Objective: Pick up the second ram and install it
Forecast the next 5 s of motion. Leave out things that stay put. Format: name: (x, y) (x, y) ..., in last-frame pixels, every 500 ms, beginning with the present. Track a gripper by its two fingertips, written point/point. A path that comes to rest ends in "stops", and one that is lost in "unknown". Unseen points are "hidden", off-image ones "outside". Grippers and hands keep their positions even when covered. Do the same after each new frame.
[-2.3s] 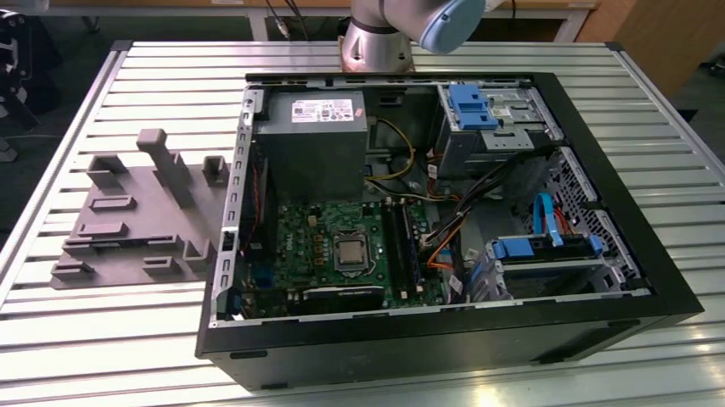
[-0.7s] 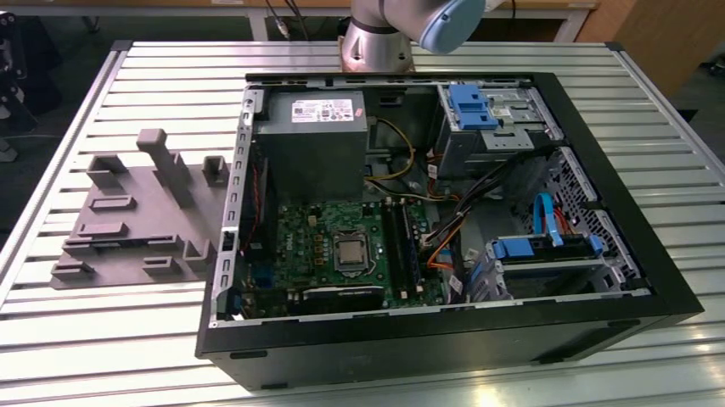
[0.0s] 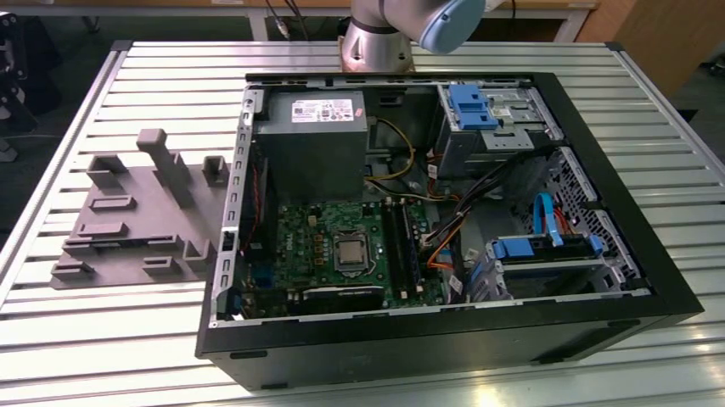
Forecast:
gripper: (32, 135)/(31, 136) (32, 135)/(31, 136) (32, 135)/(31, 136) (32, 136)/(32, 136) (34, 138)/(34, 139) (36, 140)/(36, 140) (36, 140)/(36, 141) (39, 143)/(38, 143) (44, 144)/(37, 154) (48, 151)/(41, 161) (56, 150)/(41, 173)

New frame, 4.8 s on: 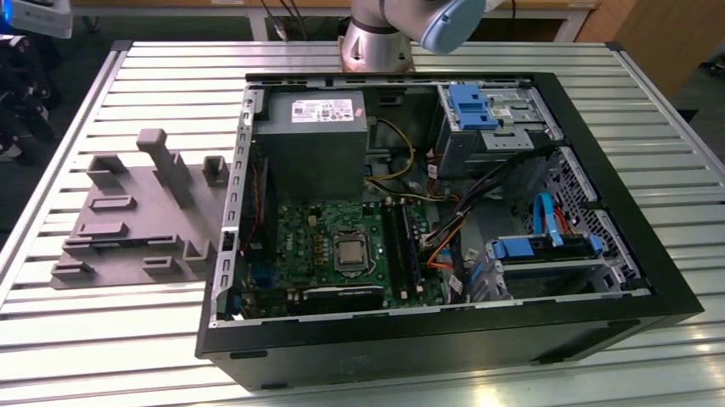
gripper: (53, 151)/(42, 167) (59, 153)/(44, 176) (63, 159)/(49, 182) (67, 166)/(54, 189) (70, 173)/(57, 196) (72, 182)/(60, 205) (76, 186)/(64, 209) (80, 189)/(69, 212) (84, 194)/(72, 217) (86, 202)/(76, 225) (89, 206)/(79, 229)

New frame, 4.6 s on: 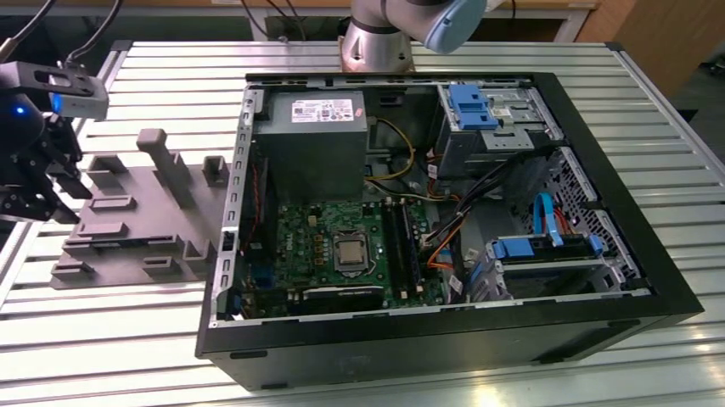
gripper: (87, 203)/(76, 226) (89, 206)/(79, 229) (92, 207)/(82, 230) (96, 212)/(85, 235) (99, 216)/(89, 239) (99, 216)/(89, 239) (99, 217)/(89, 240) (102, 220)/(93, 243) (106, 224)/(97, 246) (109, 227)/(100, 249) (110, 228)/(101, 250)

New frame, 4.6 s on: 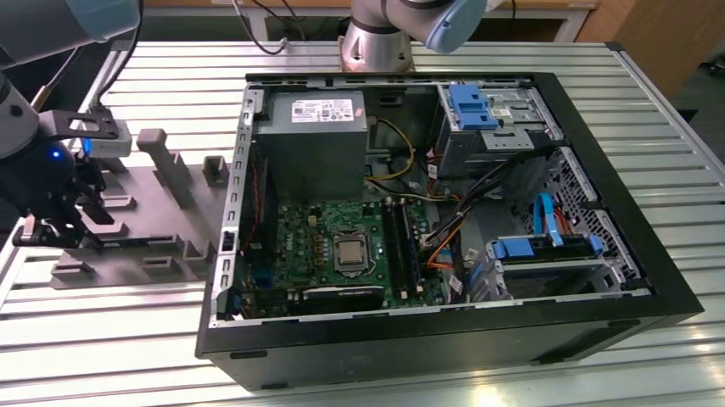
gripper: (109, 227)/(100, 250) (111, 229)/(102, 251) (114, 232)/(105, 254) (117, 234)/(108, 256) (120, 235)/(111, 257) (122, 238)/(116, 254) stops

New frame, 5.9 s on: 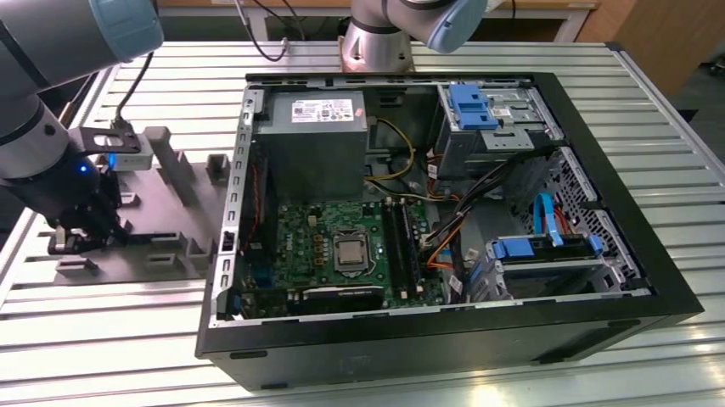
RAM stick: (123, 240) (124, 240) (124, 239) (122, 239) (117, 232) (112, 225) (106, 218) (96, 208) (87, 197) (77, 184) (65, 170)
gripper: (126, 240)/(122, 249) (124, 243)/(123, 246) (124, 243)/(123, 246) (122, 241)/(122, 244) (118, 237)/(118, 240) (112, 230)/(110, 233) (104, 222)/(102, 225) (95, 213)/(93, 216) (84, 202)/(83, 205) (73, 191)/(72, 194) (61, 178)/(59, 182)

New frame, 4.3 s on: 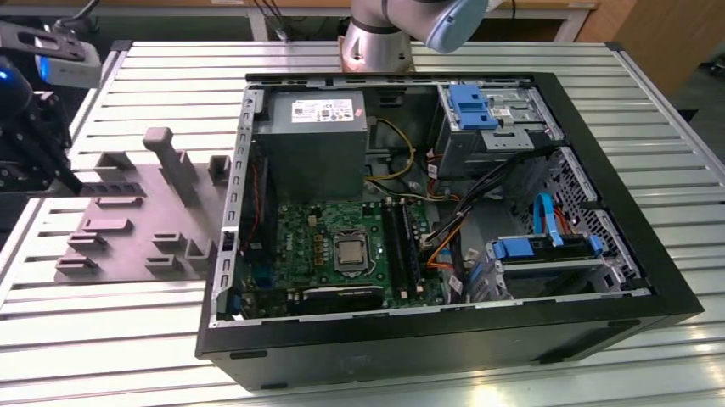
RAM stick: (82, 190) (69, 176) (57, 162) (45, 147) (34, 130) (29, 125) (29, 125) (29, 125) (31, 125) (35, 125) (37, 124)
gripper: (78, 196)/(76, 199) (66, 184)/(64, 187) (53, 170)/(51, 173) (39, 156)/(37, 159) (24, 140)/(22, 144) (19, 136)/(17, 139) (19, 135)/(17, 139) (19, 135)/(17, 139) (20, 135)/(17, 139) (23, 135)/(21, 138) (29, 135)/(27, 138)

